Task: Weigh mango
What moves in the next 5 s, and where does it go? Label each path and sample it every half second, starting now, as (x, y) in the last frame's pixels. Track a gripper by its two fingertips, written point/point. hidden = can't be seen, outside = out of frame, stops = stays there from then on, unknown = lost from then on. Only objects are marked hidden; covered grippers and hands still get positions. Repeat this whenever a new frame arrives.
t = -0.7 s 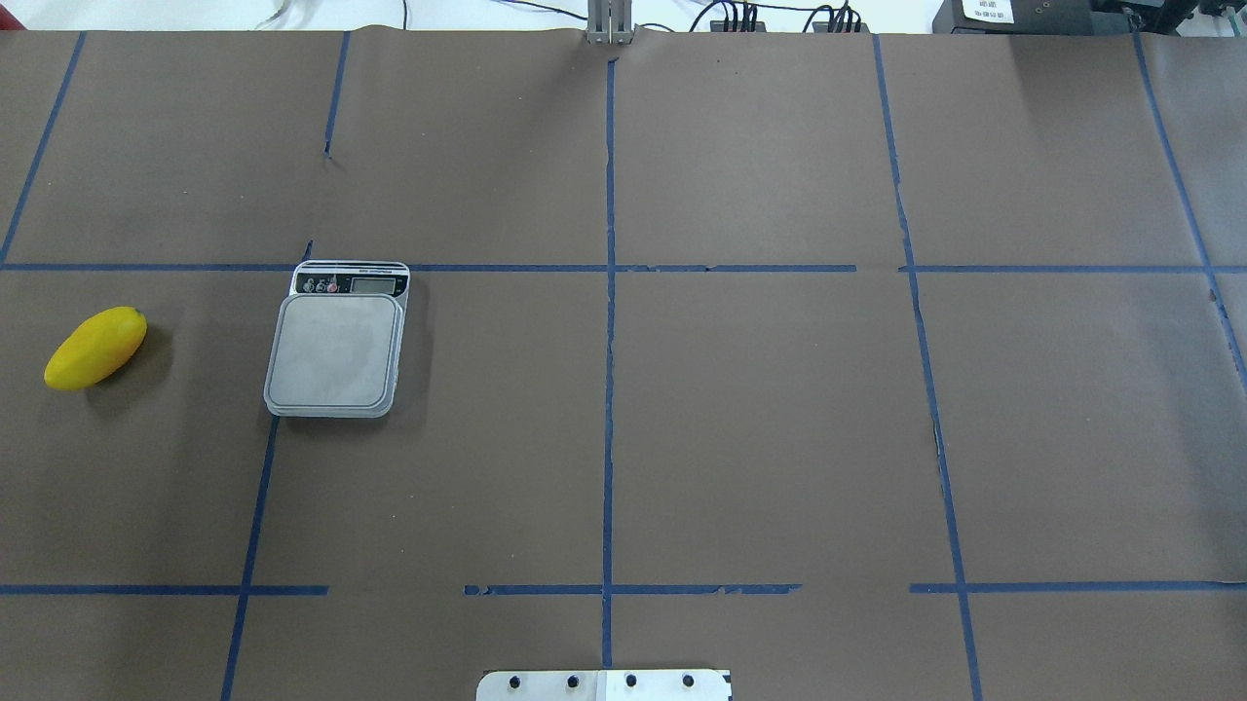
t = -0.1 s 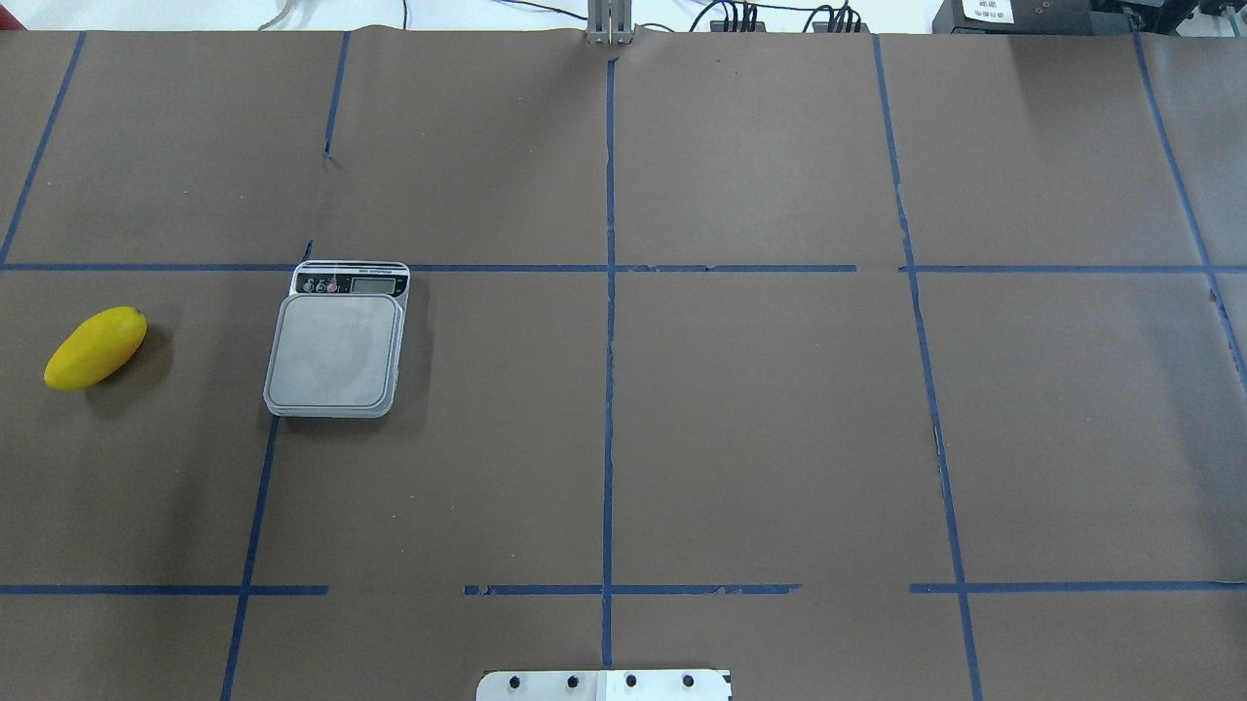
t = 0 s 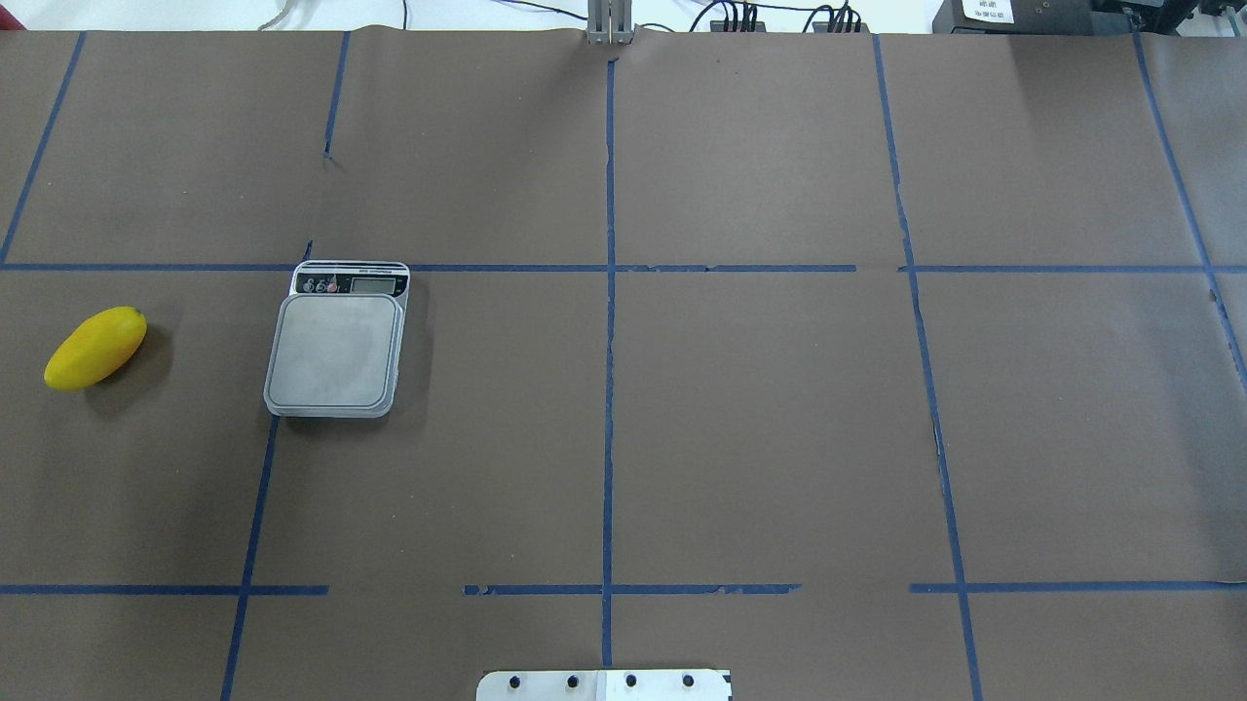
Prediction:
yellow mango: (96, 349) (96, 349) (96, 349) (96, 349) (96, 349) (96, 349) hidden hidden hidden hidden (234, 267)
robot gripper: outside outside outside (37, 302)/(97, 318) (59, 321)/(112, 339) (81, 341)/(127, 360) outside outside outside outside (192, 273)/(276, 285)

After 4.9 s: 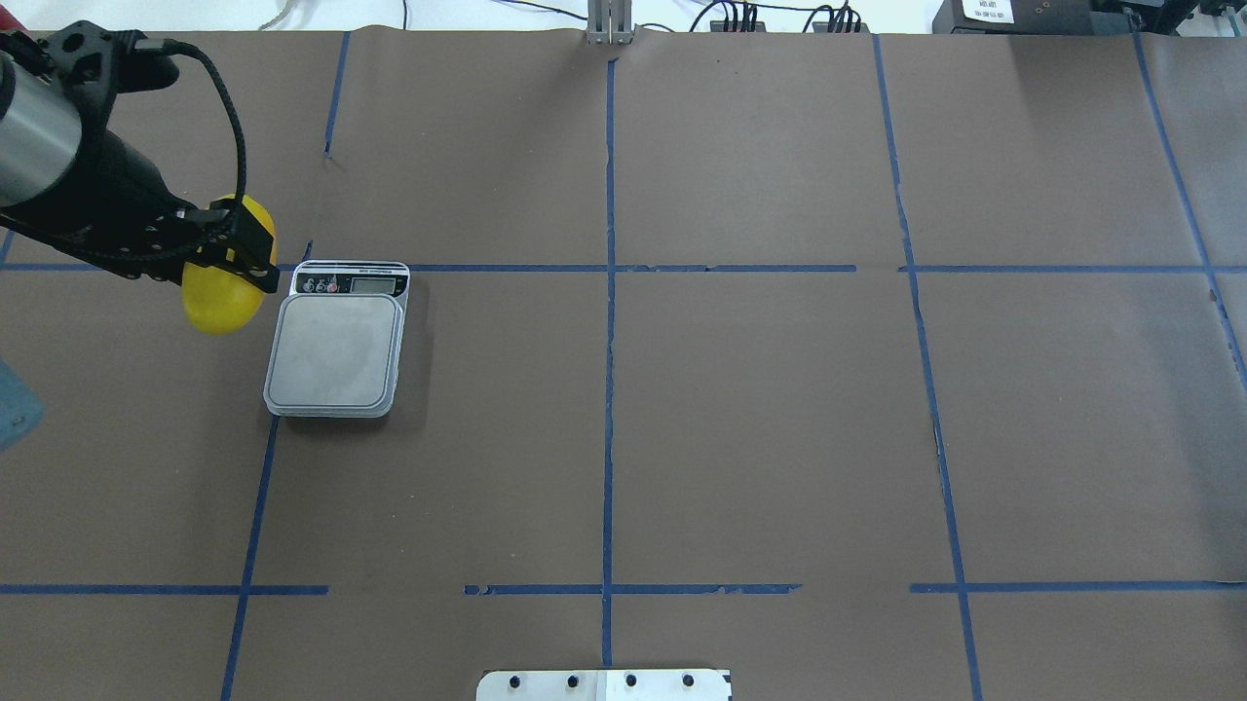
yellow mango: (228, 265) (264, 280) (301, 296) (332, 310) stops
robot gripper: (185, 271)/(271, 282) (229, 285)/(304, 295) (273, 300)/(337, 308) (311, 314)/(365, 320) (301, 317)/(357, 323) (282, 307)/(364, 313) (174, 233)/(273, 239) (42, 188)/(126, 194) (0, 183)/(45, 191) outside outside

